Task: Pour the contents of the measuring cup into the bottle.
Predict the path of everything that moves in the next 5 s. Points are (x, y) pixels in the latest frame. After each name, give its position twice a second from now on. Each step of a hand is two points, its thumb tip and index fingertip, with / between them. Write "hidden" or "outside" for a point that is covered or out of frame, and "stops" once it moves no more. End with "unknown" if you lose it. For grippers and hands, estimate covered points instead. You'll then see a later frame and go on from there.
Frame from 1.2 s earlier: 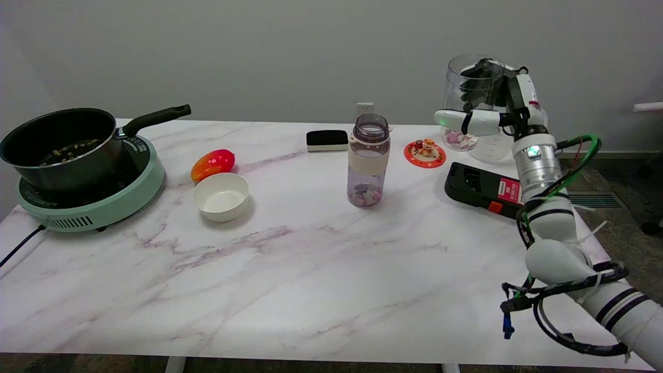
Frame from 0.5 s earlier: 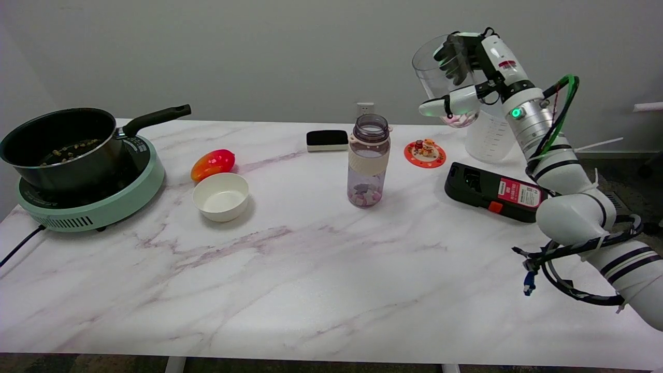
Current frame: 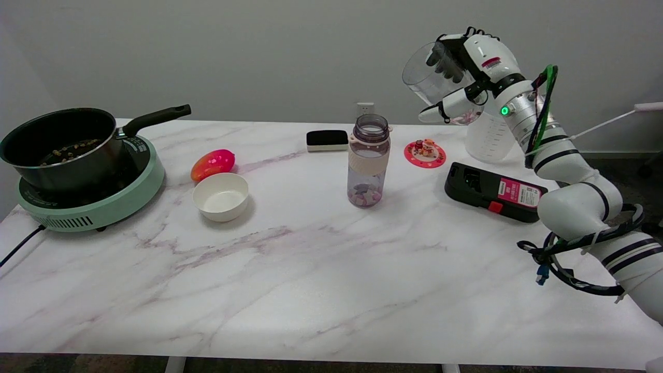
clear plastic measuring cup: (443, 84) (437, 88) (431, 92) (425, 96) (421, 96) (417, 95) (417, 96) (416, 96) (415, 96) (416, 94) (412, 91)
small pink and white pieces: (462, 116) (459, 116) (457, 116) (454, 116) (450, 113) (445, 111) (439, 110) (433, 109) (426, 109) (424, 107) (418, 106)
white five-fingered robot hand: (418, 117)/(427, 62) (416, 123)/(420, 68) (414, 130)/(412, 75) (411, 136)/(405, 81) (407, 134)/(399, 80) (404, 132)/(394, 79) (406, 132)/(394, 78) (408, 131)/(393, 78) stops

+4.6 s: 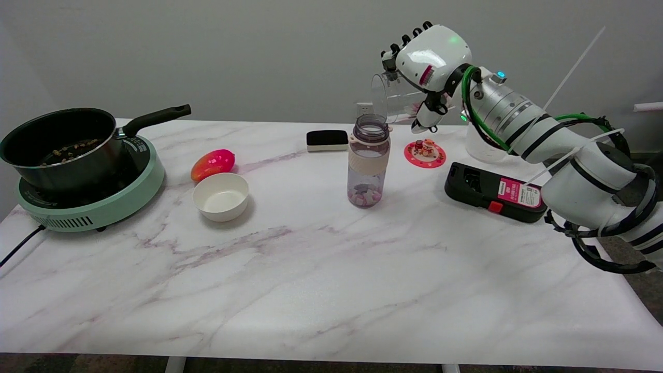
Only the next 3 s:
small pink and white pieces: (424, 107) (416, 106) (407, 107) (397, 109) (393, 112) (376, 157) (365, 190)
white five-fingered robot hand: (412, 130)/(392, 79) (410, 127)/(388, 77) (411, 125)/(387, 76) (411, 122)/(385, 75) (416, 122)/(390, 77) (420, 120)/(393, 76) (421, 118)/(393, 75)

